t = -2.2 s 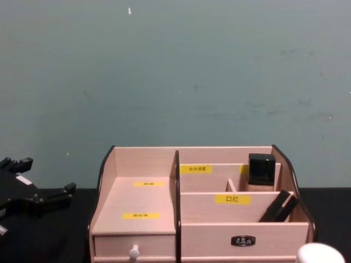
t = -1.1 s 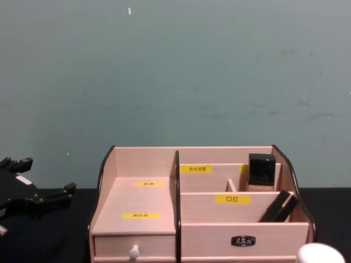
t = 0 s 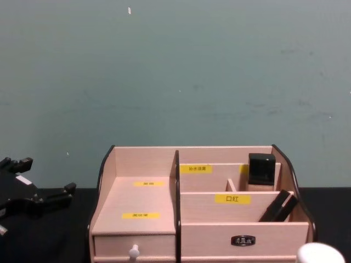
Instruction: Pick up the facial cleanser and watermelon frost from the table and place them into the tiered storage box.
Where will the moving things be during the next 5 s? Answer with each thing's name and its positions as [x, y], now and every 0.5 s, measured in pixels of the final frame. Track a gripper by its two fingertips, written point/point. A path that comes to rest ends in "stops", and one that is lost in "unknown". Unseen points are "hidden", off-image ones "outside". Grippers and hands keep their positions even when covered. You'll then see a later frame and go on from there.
frosted cream jar with blue lid: hidden hidden [316, 113] [276, 121] [214, 135] [166, 148] [140, 164] [138, 180] [140, 188] stops
robot's right gripper: outside outside [333, 96]/outside [265, 107]/[285, 96] [203, 123]/[223, 111] [153, 133]/[172, 120] [125, 152]/[144, 138] [125, 168]/[144, 153] [129, 174]/[149, 160] [132, 166]/[159, 147] [179, 104]/[209, 88]

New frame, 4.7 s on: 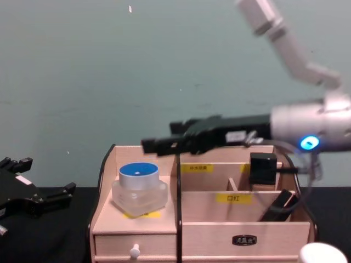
robot's right gripper: [144, 145]/[172, 127] [209, 99]/[241, 84] [263, 149]/[295, 126] [288, 194]/[320, 164] [304, 242]/[335, 204] outside/[343, 244] outside outside outside outside outside

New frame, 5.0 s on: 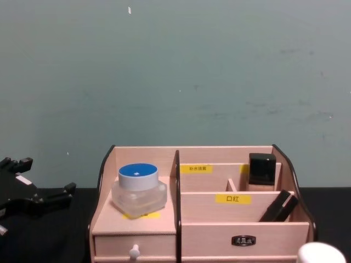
white spray bottle: [320, 261] [322, 259] [322, 253] [284, 197] [250, 155] [221, 134] [208, 136] [211, 145] [211, 155] [206, 165] [208, 169]
robot's right gripper: outside outside outside [263, 193]/[284, 177] [226, 139]/[246, 126] [203, 126]/[222, 115] [191, 130]/[209, 119] [194, 138]/[212, 127] [194, 148]/[211, 138] [189, 158]/[206, 148] [186, 160]/[210, 145]

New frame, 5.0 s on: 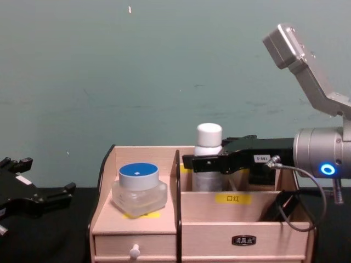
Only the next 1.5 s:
robot's right gripper: [186, 160]/[210, 145] [191, 136]/[220, 121] [237, 60]/[273, 47] [326, 60]/outside

